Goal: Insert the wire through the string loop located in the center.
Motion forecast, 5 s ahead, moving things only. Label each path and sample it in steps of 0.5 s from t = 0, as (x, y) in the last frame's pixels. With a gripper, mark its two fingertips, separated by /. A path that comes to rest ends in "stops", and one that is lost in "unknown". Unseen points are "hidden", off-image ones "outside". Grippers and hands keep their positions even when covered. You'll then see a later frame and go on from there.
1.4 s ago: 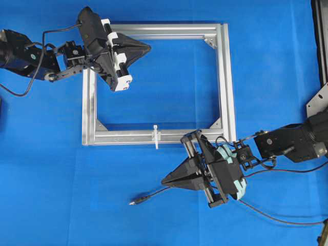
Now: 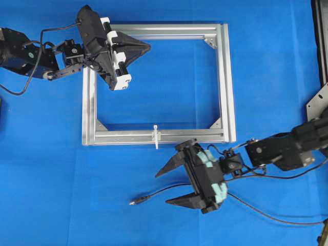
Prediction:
black wire with plug: (229, 194) (229, 194) (229, 194) (229, 193) (229, 192) (229, 191) (229, 190) (230, 189) (236, 186) (252, 178) (262, 171)
robot's right gripper: (167, 205)/(158, 177) (160, 207)/(151, 181) (158, 197)/(155, 188) (157, 193)/(157, 193) (158, 193)/(157, 192) (160, 192)/(160, 191) (161, 191)/(160, 191) (161, 191)/(161, 190) (169, 189)/(169, 188) (191, 179)/(191, 179) (208, 173)/(208, 172)

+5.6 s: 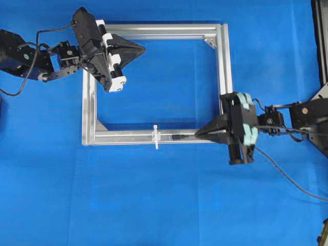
black wire with plug: (254, 147) (253, 145) (253, 145) (253, 144) (253, 144) (252, 144) (249, 145) (237, 150) (229, 155) stops
robot's left gripper: (142, 52)/(143, 54) (142, 52)/(143, 54) (142, 52)/(143, 54) (142, 52)/(143, 54) (142, 52)/(143, 54) (142, 52)/(143, 54) (142, 52)/(143, 54) (142, 52)/(143, 54) (142, 51)/(143, 54) (141, 57)/(142, 59) (139, 98)/(140, 100)
robot's right gripper: (198, 137)/(198, 136) (196, 132)/(196, 131) (196, 132)/(196, 131) (196, 132)/(196, 131) (195, 132)/(195, 131) (196, 132)/(196, 131) (193, 132)/(193, 131) (172, 136)/(172, 135) (157, 137)/(157, 136) stops

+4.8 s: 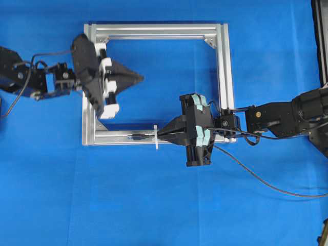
robot's left gripper: (139, 80)/(140, 82) (139, 120)/(139, 122) (137, 136)/(137, 138) (136, 139)/(136, 141) (139, 124)/(135, 160) (140, 126)/(137, 161) (142, 129)/(139, 163) (142, 128)/(139, 162) (142, 128)/(139, 162) (142, 139)/(141, 144) (142, 139)/(141, 144)
robot's right gripper: (157, 137)/(157, 136) (157, 137)/(157, 136) (157, 137)/(157, 136) (157, 137)/(157, 136) (157, 137)/(157, 136) (157, 137)/(157, 136) (157, 137)/(157, 136) (157, 137)/(157, 136) (157, 137)/(157, 136) (157, 139)/(157, 138) (158, 145)/(157, 129)

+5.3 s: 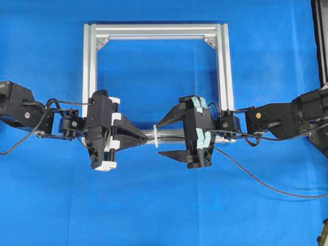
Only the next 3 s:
black wire with plug: (229, 157) (219, 164) (206, 164) (194, 165) (193, 166) stops
robot's left gripper: (141, 139)/(141, 144) (122, 135)/(121, 140) (83, 127)/(82, 132) (69, 127)/(68, 132) (70, 115)/(67, 144) (72, 113)/(69, 143) (73, 108)/(69, 139)
robot's right gripper: (158, 153)/(157, 123) (163, 151)/(162, 122) (164, 151)/(163, 122) (164, 151)/(163, 122) (164, 151)/(163, 122) (165, 150)/(163, 120) (170, 147)/(168, 114)

